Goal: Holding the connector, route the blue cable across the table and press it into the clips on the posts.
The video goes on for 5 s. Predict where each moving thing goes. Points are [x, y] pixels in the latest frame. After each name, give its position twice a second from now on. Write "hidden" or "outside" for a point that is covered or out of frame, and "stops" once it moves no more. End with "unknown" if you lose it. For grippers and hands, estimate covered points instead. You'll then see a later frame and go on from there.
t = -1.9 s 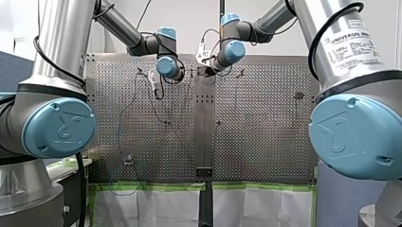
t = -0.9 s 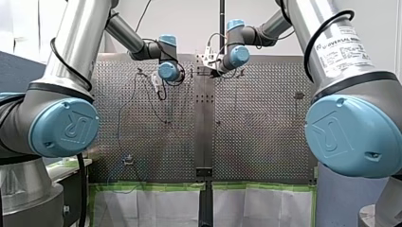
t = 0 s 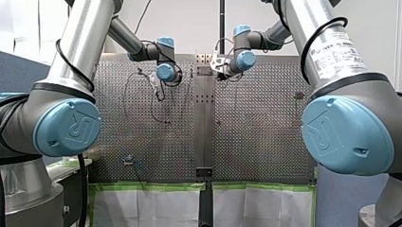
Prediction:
thin blue cable: [147, 115] [149, 113] [151, 112] stops
robot's left gripper: [178, 76] [178, 79] [178, 77] [179, 75] [185, 61] [200, 63] [206, 67] [204, 63] [205, 70] [209, 76] [207, 78]
robot's right gripper: [219, 76] [220, 76] [222, 71] [223, 72] [226, 72] stops

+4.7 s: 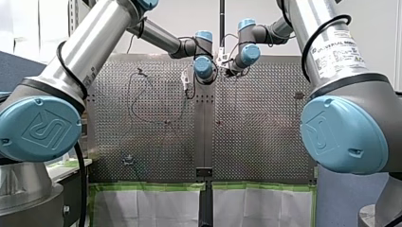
thin blue cable: [154, 110] [154, 110] [155, 110] [155, 110] [156, 110] [158, 111] [159, 111] [162, 112] [165, 112] [167, 112] [170, 112]
robot's left gripper: [209, 78] [207, 78] [203, 81] [202, 86] [202, 94] [205, 102] [206, 114] [206, 129] [209, 122] [207, 120] [207, 126]
robot's right gripper: [228, 73] [228, 73] [226, 75] [227, 85] [231, 90] [232, 100] [233, 109] [236, 121] [241, 123] [245, 122] [248, 126]

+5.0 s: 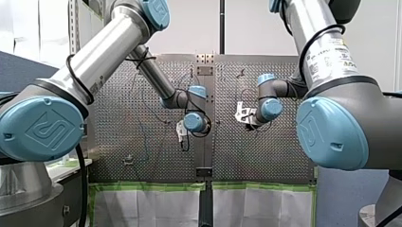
robot's left gripper: [207, 126] [208, 119] [206, 126] [209, 120] [210, 118] [211, 123] [207, 120] [206, 124] [208, 125] [209, 119] [211, 121]
robot's right gripper: [248, 126] [247, 125] [246, 125] [247, 122] [248, 118] [253, 117] [256, 116] [254, 118] stops

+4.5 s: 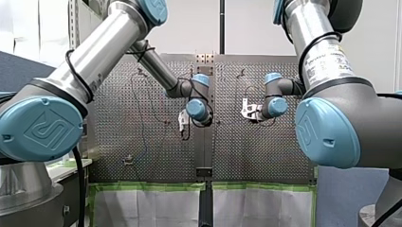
robot's left gripper: [209, 119] [211, 121] [226, 116] [234, 126] [238, 130] [236, 116] [238, 126] [236, 125] [235, 127] [237, 125] [235, 118]
robot's right gripper: [251, 119] [251, 119] [254, 119] [259, 120] [260, 120] [260, 120] [260, 120] [260, 120] [258, 120] [257, 120] [257, 115]

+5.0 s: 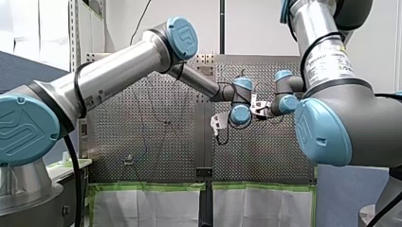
thin blue cable: [175, 110] [176, 108] [177, 107] [178, 105] [179, 104] [179, 103] stops
robot's left gripper: [235, 118] [237, 106] [235, 93] [235, 85] [233, 84] [240, 84] [234, 81] [231, 83] [224, 84] [226, 91] [227, 88]
robot's right gripper: [257, 115] [257, 92] [258, 76] [257, 71] [256, 68] [257, 68] [257, 67] [260, 69] stops

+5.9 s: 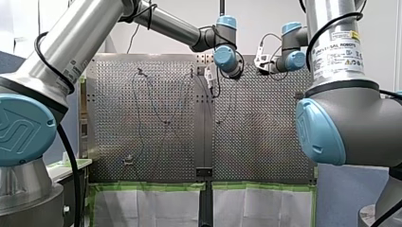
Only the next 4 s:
robot's left gripper: [236, 72] [225, 60] [217, 63] [219, 77] [216, 86] [212, 95] [199, 106] [188, 114] [182, 120]

